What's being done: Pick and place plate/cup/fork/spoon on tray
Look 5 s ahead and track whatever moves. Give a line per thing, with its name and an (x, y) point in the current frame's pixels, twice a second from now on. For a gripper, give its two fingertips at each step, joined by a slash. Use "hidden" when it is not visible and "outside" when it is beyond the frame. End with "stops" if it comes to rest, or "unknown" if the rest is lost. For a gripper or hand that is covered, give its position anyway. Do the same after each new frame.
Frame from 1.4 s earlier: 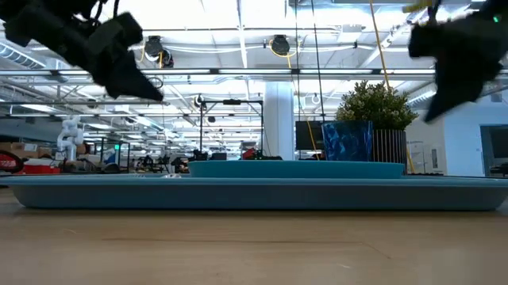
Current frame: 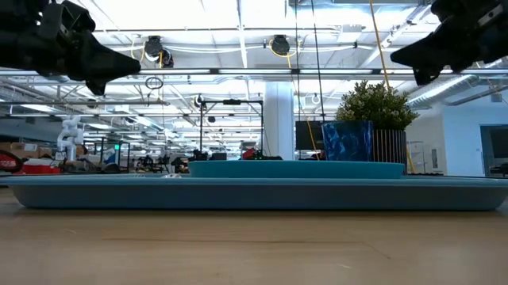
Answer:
robot's left gripper: (141, 68)/(139, 65) (142, 80)/(140, 77) (136, 89)/(135, 86) (120, 83)/(120, 83) (119, 55)/(118, 54) (118, 64)/(118, 64) stops
robot's right gripper: (390, 55)/(390, 55) (390, 74)/(390, 74) (404, 78)/(404, 78) (412, 71)/(412, 71) (414, 76)/(414, 76) (425, 74)/(425, 74) (422, 61)/(422, 61) (407, 73)/(407, 73) stops

